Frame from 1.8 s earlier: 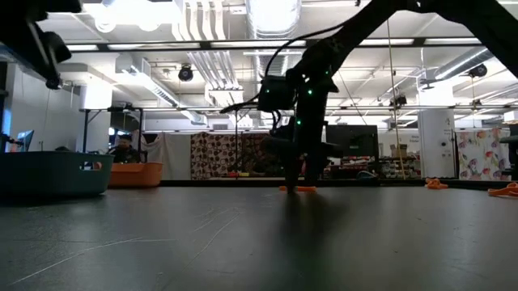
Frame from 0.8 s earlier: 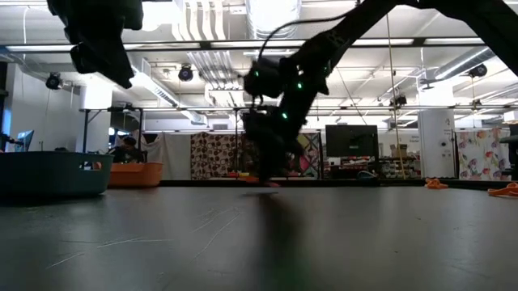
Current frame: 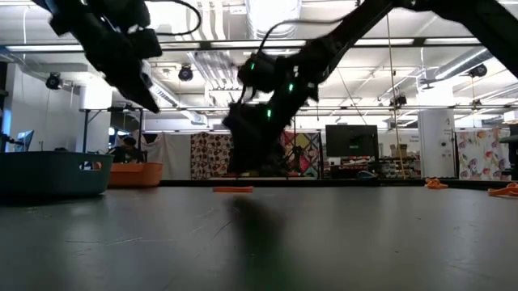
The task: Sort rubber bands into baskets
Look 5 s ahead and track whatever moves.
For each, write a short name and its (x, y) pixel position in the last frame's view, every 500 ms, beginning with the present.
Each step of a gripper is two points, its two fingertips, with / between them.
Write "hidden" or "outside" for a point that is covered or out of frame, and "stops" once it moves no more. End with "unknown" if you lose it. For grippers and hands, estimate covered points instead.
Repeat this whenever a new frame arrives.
orange rubber band: (233, 189) (233, 189) (233, 189) (233, 189) (233, 177) (231, 161) (165, 139) (132, 155) (131, 168) hidden hidden
left gripper: (155, 113)/(159, 110) (201, 142)/(204, 140) (224, 160)/(227, 158) (223, 190)/(227, 188) (224, 177)/(227, 175) (219, 158)/(223, 156) (160, 138)/(163, 137) (129, 153)/(132, 153) (131, 167)/(135, 167) (141, 122)/(148, 123) (159, 56)/(163, 49)
right gripper: (227, 172)/(238, 175) (254, 116)/(269, 124) (260, 113)/(276, 123) (267, 113)/(284, 123) (276, 97)/(293, 104) (285, 77)/(300, 83) (277, 78)/(289, 82) (278, 85)/(289, 90) (312, 124)/(322, 131) (327, 124)/(343, 131) (401, 144)/(411, 149)

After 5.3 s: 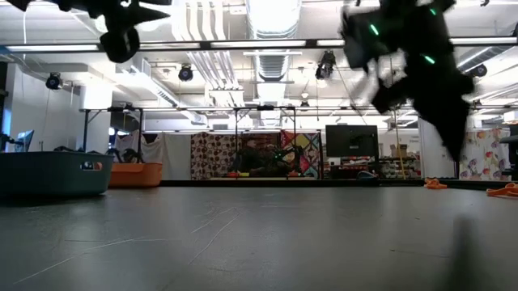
orange rubber band: (510, 189) (510, 189) (512, 191) (446, 174) (317, 164) (251, 178) (233, 178) (226, 185) stops
orange rubber band: (507, 192) (507, 192) (508, 192) (447, 182) (321, 175) (252, 184) (236, 183) (227, 189) stops
left gripper: (170, 15)/(172, 2) (207, 7)/(204, 3) outside outside outside outside (139, 6)/(145, 2) (149, 27)/(152, 17) (180, 83)/(186, 75) (198, 130)/(207, 124) (205, 166)/(216, 161)
right gripper: (454, 160)/(459, 162) (516, 194)/(516, 191) (516, 192)/(516, 191) (451, 177)/(456, 176) (314, 162)/(320, 162) (244, 173)/(249, 173) (223, 170)/(229, 170) (251, 143)/(266, 143) (294, 87)/(310, 91) (318, 68)/(334, 73) (328, 80)/(344, 82)

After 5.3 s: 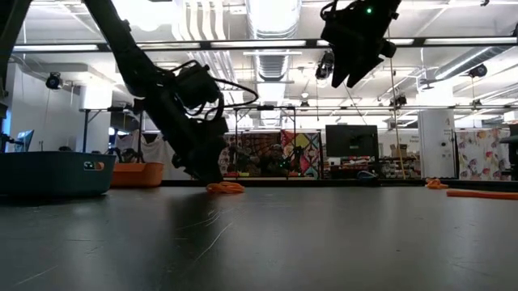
orange rubber band: (225, 186) (214, 159) (204, 132) (185, 139) (170, 145) (139, 153) (136, 162) (132, 171) hidden hidden hidden
orange rubber band: (225, 190) (215, 162) (205, 135) (158, 165) (146, 186) stops
left gripper: (210, 187)/(221, 183) (203, 158)/(210, 155) (197, 129)/(200, 128) (183, 138)/(186, 137) (165, 143)/(169, 142) (134, 150)/(137, 150) (132, 160)/(136, 160) (129, 170)/(134, 170) (142, 137)/(159, 137) (171, 137)/(181, 138) (171, 175)/(177, 176)
right gripper: (334, 87)/(350, 87) (329, 86)/(346, 87) (323, 84)/(342, 86) (324, 84)/(343, 86) (324, 84)/(343, 86) (324, 84)/(343, 87) (324, 85)/(343, 87) (325, 85)/(343, 87) (326, 87)/(345, 89) (319, 85)/(338, 88) (315, 82)/(333, 87)

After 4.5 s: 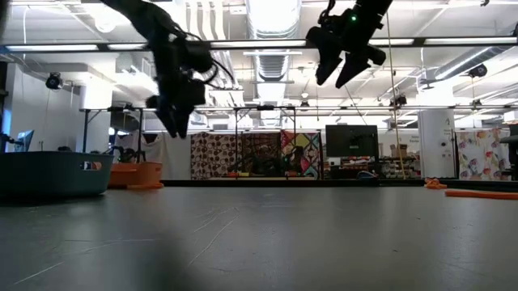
orange rubber band: (146, 186) (146, 186) (145, 186) (154, 184) (164, 150) (152, 145) (135, 162) hidden hidden hidden hidden
left gripper: (173, 137)/(183, 138) (170, 175)/(176, 177) (160, 184)/(164, 184) (166, 181)/(170, 180) (174, 143)/(178, 143) (154, 142)/(157, 141) (134, 160)/(138, 160) (131, 165)/(135, 165) (133, 164)/(139, 164) (136, 163)/(144, 163) (176, 139)/(184, 135)
right gripper: (319, 85)/(338, 88) (315, 82)/(333, 87) (315, 82)/(333, 87) (315, 82)/(333, 87) (315, 82)/(333, 87) (315, 82)/(333, 87) (314, 82)/(333, 88) (313, 81)/(332, 88) (312, 81)/(332, 89) (312, 80)/(331, 90) (358, 119)/(380, 124)

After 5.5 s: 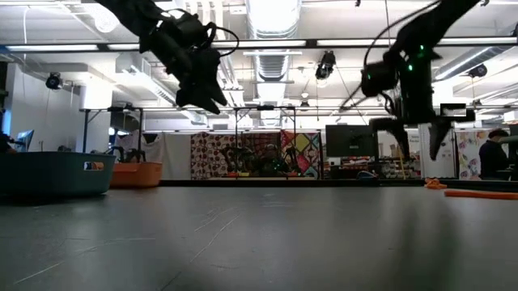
orange rubber band: (435, 184) (435, 184) (431, 184) (365, 172) (280, 168) (259, 179) (255, 189) (255, 189) (254, 187) (256, 189) (254, 180)
orange rubber band: (437, 185) (437, 185) (434, 184) (418, 184) stops
left gripper: (219, 114)/(227, 105) (216, 118)/(224, 109) (215, 119)/(224, 110) (226, 108)/(233, 100) (220, 114)/(228, 106) (215, 130)/(222, 122) (217, 147)/(223, 137) (226, 173)/(237, 169) (240, 188)/(249, 182) (248, 190)/(257, 186) (247, 180)/(255, 178)
right gripper: (407, 160)/(433, 160) (422, 184)/(437, 184) (425, 185)/(431, 185) (366, 169)/(370, 169) (285, 166)/(289, 166) (261, 169)/(270, 170) (263, 162)/(277, 166) (282, 108)/(299, 118) (288, 92)/(305, 103) (289, 91)/(305, 102) (296, 90)/(312, 101)

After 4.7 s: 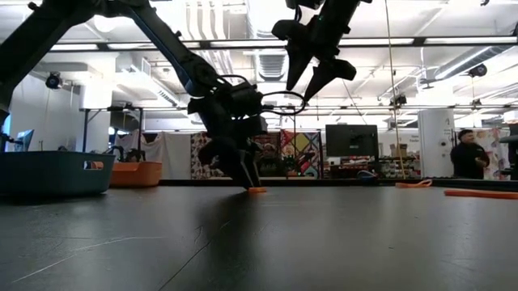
orange rubber band: (257, 190) (253, 174) (233, 157) (158, 148) (132, 166) hidden hidden hidden hidden hidden hidden
orange rubber band: (414, 184) (414, 184) (414, 184) (414, 184) (414, 184) (414, 184) (414, 184) (414, 184) (413, 184) (395, 182) (372, 179)
left gripper: (250, 190)/(260, 188) (245, 173)/(251, 171) (225, 156)/(228, 155) (153, 146)/(156, 145) (131, 164)/(135, 164) (134, 166)/(143, 165) (143, 158)/(155, 156) (178, 118)/(187, 112) (201, 92)/(209, 84) (205, 89)/(213, 81) (206, 89)/(214, 81)
right gripper: (289, 91)/(305, 102) (301, 90)/(317, 100) (314, 87)/(331, 96) (330, 78)/(345, 84) (332, 81)/(346, 86) (338, 88)/(355, 91) (348, 102)/(366, 104) (372, 147)/(390, 148) (391, 179)/(405, 179) (384, 182)/(390, 182) (363, 174)/(367, 174)

